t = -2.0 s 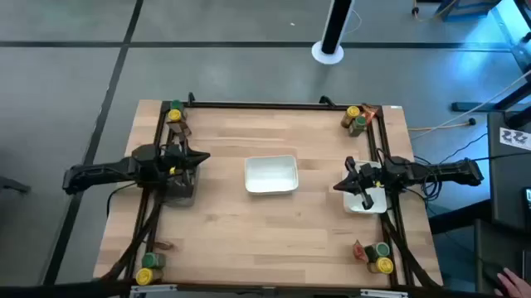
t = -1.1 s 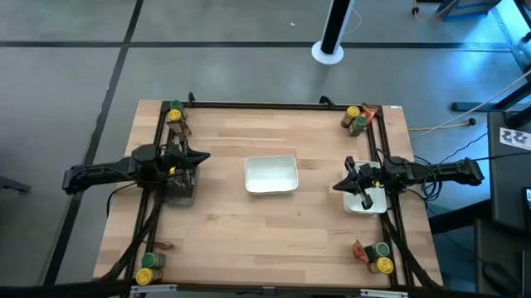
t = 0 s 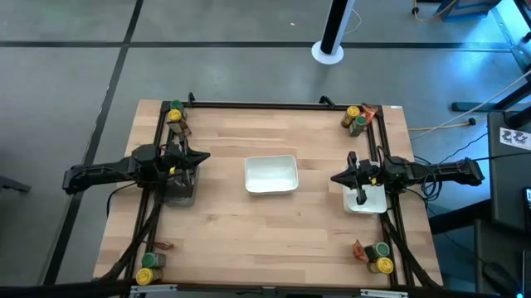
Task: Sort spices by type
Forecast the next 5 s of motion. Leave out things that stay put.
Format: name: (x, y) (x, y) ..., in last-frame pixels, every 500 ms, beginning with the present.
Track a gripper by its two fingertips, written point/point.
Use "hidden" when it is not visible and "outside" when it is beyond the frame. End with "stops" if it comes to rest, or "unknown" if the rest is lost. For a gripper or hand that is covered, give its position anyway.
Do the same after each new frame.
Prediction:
robot's left gripper: (210, 155)/(210, 155) (202, 144)/(202, 144) (197, 125)/(197, 125) (199, 120)/(199, 120) stops
robot's right gripper: (330, 179)/(330, 179) (338, 156)/(338, 155) (367, 114)/(367, 114) (377, 98)/(377, 98) (369, 87)/(369, 87) (360, 108)/(360, 107) (357, 113)/(360, 112) (355, 120)/(371, 115) (352, 120)/(368, 116) (353, 122)/(368, 118) (347, 126)/(362, 122)

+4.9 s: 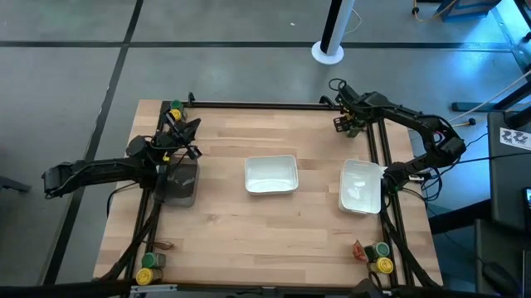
green-lidded spice jar: (355, 127) (353, 127) (351, 127) (349, 128) (349, 136) hidden hidden hidden hidden hidden hidden
robot's right gripper: (349, 125)/(364, 121) (345, 125)/(356, 122) (343, 125)/(353, 122) (341, 127)/(350, 123) (342, 134)/(351, 128) (347, 154)/(356, 149) (348, 167)/(356, 160) (352, 168)/(362, 163) (348, 171)/(358, 168) stops

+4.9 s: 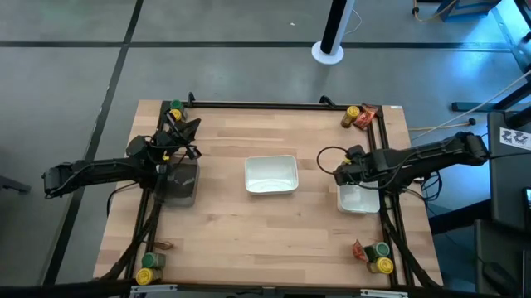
yellow-lidded spice jar: (349, 117) (349, 117) (349, 117) (349, 117) (349, 117) hidden (349, 117) (349, 117) (349, 118) (339, 123) (333, 128)
robot's right gripper: (346, 171)/(357, 167) (349, 167)/(363, 161) (340, 153)/(354, 146) (337, 146)/(356, 136) (335, 133)/(354, 125) (342, 118)/(361, 113) (345, 114)/(363, 110) (348, 114)/(365, 111) (342, 111)/(359, 109) (341, 113)/(358, 110) (334, 119)/(349, 114)

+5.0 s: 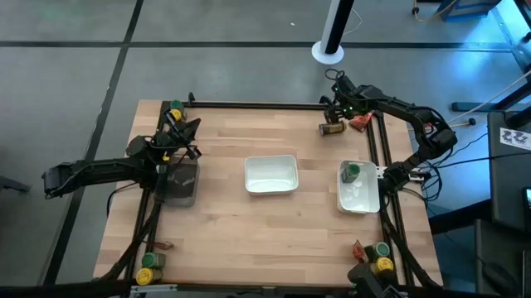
yellow-lidded spice jar: (333, 128) (333, 129) (333, 129) (333, 130) (330, 128) (317, 124) (295, 130) (285, 137) (279, 143) (273, 149) (273, 149)
robot's left gripper: (201, 120)/(201, 120) (201, 120)/(201, 120) (201, 120)/(201, 120) (200, 120)/(201, 120) (200, 120)/(200, 120) (201, 117)/(205, 122) (221, 118)/(226, 129) (249, 136)/(250, 148) (261, 143)/(262, 155) (261, 141)/(262, 153) (260, 135)/(263, 156)
robot's right gripper: (334, 119)/(349, 114) (332, 128)/(342, 117) (328, 136)/(334, 122) (330, 137)/(334, 127) (328, 135)/(333, 128) (314, 131)/(319, 123) (289, 138)/(293, 128) (277, 153)/(280, 143) (272, 155)/(275, 144) stops

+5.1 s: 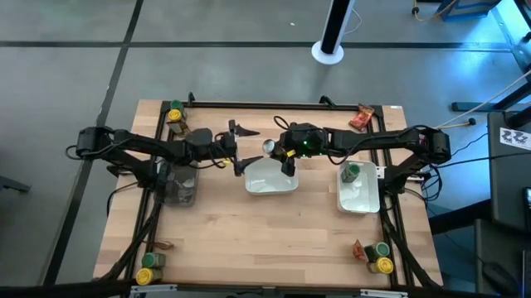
yellow-lidded spice jar: (273, 149) (270, 148) (268, 148) (268, 149) (267, 149) (262, 147) (254, 145) (247, 145) stops
robot's left gripper: (260, 134)/(263, 157) (260, 134)/(264, 156) (268, 138)/(270, 159) (267, 140)/(270, 155) (268, 142)/(269, 153) (265, 141)/(266, 152) (248, 135)/(250, 147) (239, 138)/(239, 151) stops
robot's right gripper: (271, 156)/(273, 145) (263, 154)/(266, 143) (263, 157)/(265, 146) (264, 158)/(265, 147) (263, 159)/(265, 147) (282, 159)/(285, 145) (290, 163)/(292, 148) (276, 161)/(277, 146) (273, 153)/(275, 138) (263, 162)/(265, 142) (256, 159)/(256, 138)

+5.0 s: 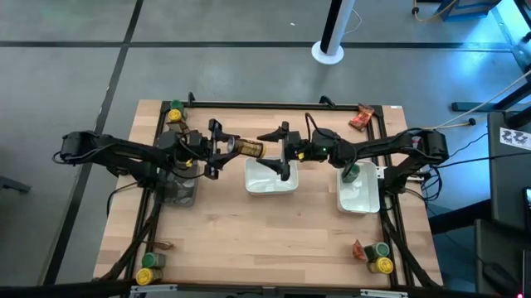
yellow-lidded spice jar: (247, 147) (247, 149) (247, 149) (247, 149) (248, 150) (248, 150) (252, 148) (263, 146) (272, 150) stops
robot's left gripper: (239, 139)/(239, 152) (239, 141)/(238, 154) (238, 141)/(237, 154) (238, 141)/(237, 154) (238, 141)/(237, 154) (238, 142)/(237, 156) (239, 142)/(238, 158) (235, 132)/(237, 148) (253, 144)/(253, 149) (260, 146)/(260, 149) (262, 147)/(262, 150)
robot's right gripper: (256, 159)/(256, 138) (254, 160)/(254, 139) (253, 159)/(253, 141) (253, 157)/(253, 143) (249, 160)/(249, 143) (246, 163)/(245, 146) (247, 159)/(247, 145) (264, 151)/(266, 138) (276, 158)/(278, 145) (275, 159)/(277, 146) (271, 153)/(273, 140)

